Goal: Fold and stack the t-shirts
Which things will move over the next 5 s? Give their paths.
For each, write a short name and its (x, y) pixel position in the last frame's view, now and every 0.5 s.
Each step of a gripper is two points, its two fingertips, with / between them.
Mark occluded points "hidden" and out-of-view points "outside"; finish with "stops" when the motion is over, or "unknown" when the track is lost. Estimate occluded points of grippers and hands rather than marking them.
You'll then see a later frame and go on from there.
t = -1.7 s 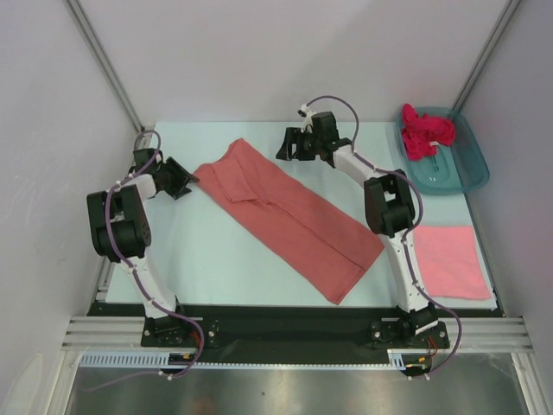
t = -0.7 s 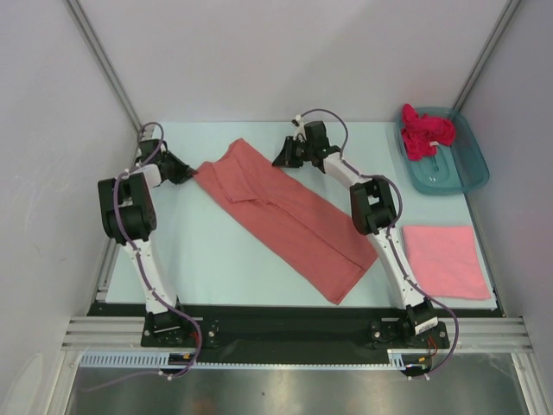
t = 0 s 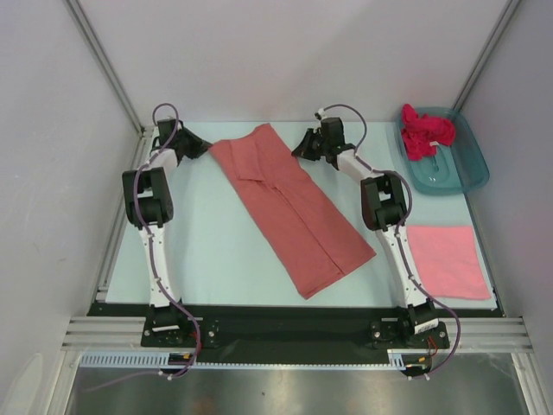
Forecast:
salmon red t-shirt: (292, 211) (292, 211) (292, 211) (292, 211) (292, 211) (290, 211) (280, 218) stops
robot's left gripper: (209, 146)/(210, 145) (195, 162)/(204, 152) (263, 251)/(274, 245) (293, 290)/(302, 284) (301, 295)/(309, 289) (299, 295)/(299, 295) (260, 304)/(260, 304) (251, 284)/(266, 278) (218, 202)/(233, 191) (214, 165)/(224, 154) (217, 152)/(225, 144)
robot's right gripper: (294, 154)/(294, 154) (306, 152)/(321, 156) (340, 187)/(359, 194) (349, 208)/(369, 214) (352, 209)/(373, 215) (352, 211)/(372, 218) (335, 222)/(355, 226) (307, 189)/(325, 192) (293, 156)/(308, 160) (289, 147)/(298, 151) (285, 148)/(288, 149)

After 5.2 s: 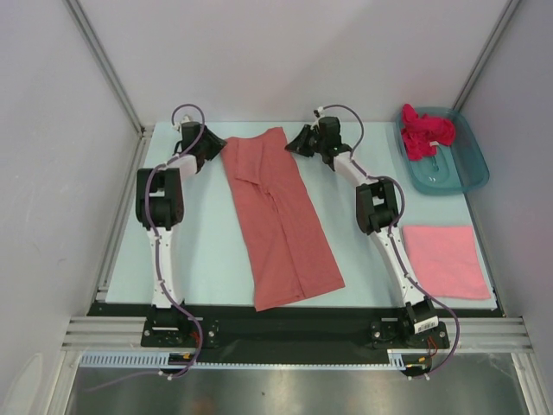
salmon red t-shirt: (279, 219) (284, 216) (290, 211) (292, 209) (292, 209) (292, 209) (292, 209) (292, 209) (292, 209) (292, 208) (292, 197)
robot's left gripper: (221, 148)/(226, 143) (239, 139)/(241, 136) (267, 129)/(269, 126) (243, 137)/(252, 126) (230, 189)/(243, 181) (238, 271)/(252, 266) (245, 277)/(255, 274) (249, 281)/(257, 278) (250, 282)/(259, 278) (253, 284)/(253, 284) (258, 259)/(258, 259)
robot's right gripper: (287, 148)/(288, 148) (305, 148)/(305, 148) (323, 147)/(323, 147) (324, 140)/(335, 147) (344, 197)/(362, 205) (331, 259)/(349, 264) (328, 274)/(342, 279) (328, 279)/(338, 283) (330, 283)/(337, 286) (335, 288)/(335, 288) (331, 262)/(331, 262)

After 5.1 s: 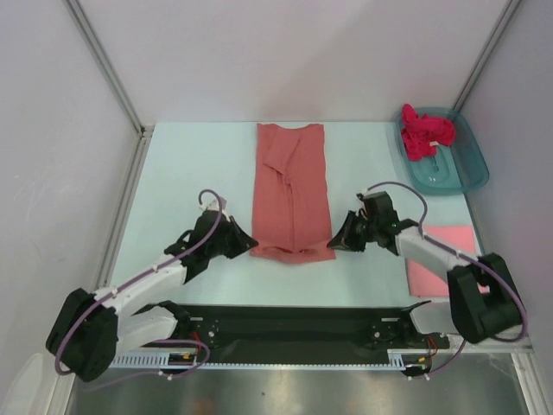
salmon red t-shirt: (292, 195) (291, 183) (291, 178) stops
robot's left gripper: (257, 243)/(257, 243) (255, 191)/(255, 191) (257, 185)/(257, 185) (256, 173)/(256, 173) (256, 174)/(256, 174) (234, 182)/(246, 174) (266, 204)/(276, 200) (266, 213)/(275, 210) (263, 235)/(273, 232) (245, 198)/(261, 195) (250, 188)/(263, 185)
robot's right gripper: (329, 245)/(329, 245) (322, 201)/(322, 201) (326, 181)/(326, 181) (327, 182)/(327, 182) (328, 175)/(328, 175) (334, 173)/(344, 180) (319, 204)/(323, 205) (319, 217)/(321, 218) (328, 239)/(330, 239) (332, 199)/(347, 205) (323, 175)/(335, 180)

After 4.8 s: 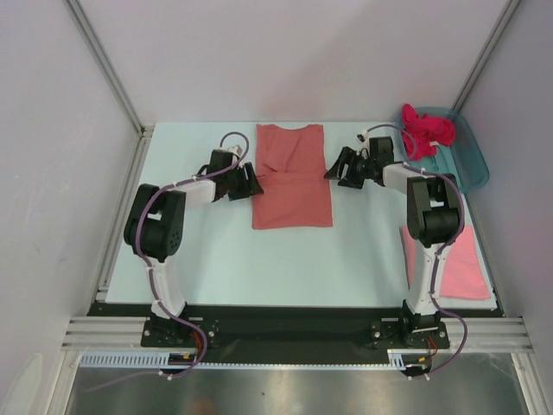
robot's left gripper: (249, 194)/(263, 191) (252, 182)/(261, 179) (261, 167)/(261, 167) (254, 179)/(266, 175) (259, 177)/(263, 175) (259, 172)/(259, 172) (254, 171)/(259, 169) (247, 158)/(255, 155) (273, 184)/(277, 181) (265, 174)/(272, 170) (280, 196)/(288, 194)
robot's right gripper: (325, 177)/(338, 183) (324, 177)/(328, 179) (327, 174)/(327, 174) (326, 169)/(330, 171) (326, 169)/(327, 170) (328, 168)/(328, 168) (327, 164)/(329, 165) (336, 154)/(347, 159) (309, 174)/(310, 174) (332, 172)/(333, 173) (305, 176)/(309, 178)

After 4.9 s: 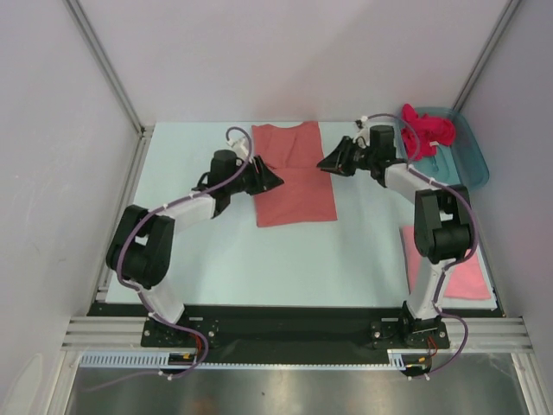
salmon red t-shirt: (292, 174) (292, 174) (292, 174) (292, 174) (292, 174) (292, 174) (292, 174) (292, 174) (292, 174) (292, 174) (295, 189)
robot's left gripper: (274, 183)/(282, 181) (275, 216)/(282, 214) (268, 196)/(276, 194) (275, 162)/(280, 158) (267, 167)/(275, 161) (237, 169)/(248, 161) (256, 239)/(264, 226) (265, 230)/(267, 220) (261, 231)/(263, 220) (259, 228)/(259, 227) (257, 239)/(257, 239)
robot's right gripper: (317, 167)/(321, 169) (306, 215)/(309, 217) (325, 210)/(328, 212) (333, 196)/(336, 198) (331, 198)/(336, 202) (336, 220)/(347, 229) (332, 222)/(340, 233) (331, 213)/(338, 224) (331, 209)/(335, 218) (335, 218)/(335, 218) (339, 230)/(339, 230)

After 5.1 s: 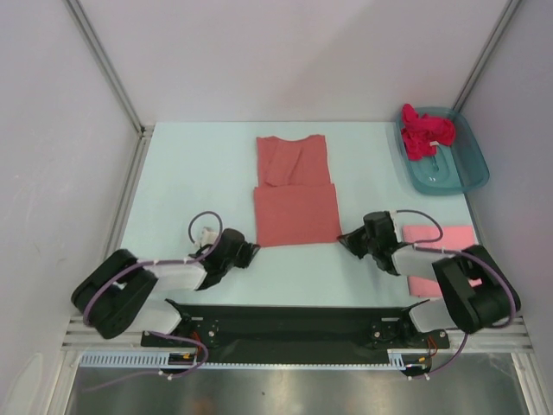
salmon red t-shirt: (296, 192) (301, 212) (303, 213) (300, 200) (299, 191) (299, 188) stops
robot's left gripper: (258, 246)/(258, 246) (264, 274)/(264, 274) (264, 244)/(264, 244) (255, 184)/(255, 184) (261, 160)/(261, 160) (262, 156)/(262, 156) (263, 154)/(263, 154) (249, 141)/(255, 136) (282, 166)/(285, 162) (270, 156)/(274, 151) (292, 172)/(296, 169)
robot's right gripper: (340, 238)/(340, 238) (349, 268)/(349, 268) (352, 251)/(352, 251) (340, 185)/(340, 185) (340, 169)/(340, 169) (338, 163)/(338, 163) (337, 159)/(339, 162) (337, 150)/(348, 158) (320, 161)/(321, 163) (340, 153)/(342, 156) (314, 155)/(316, 156)

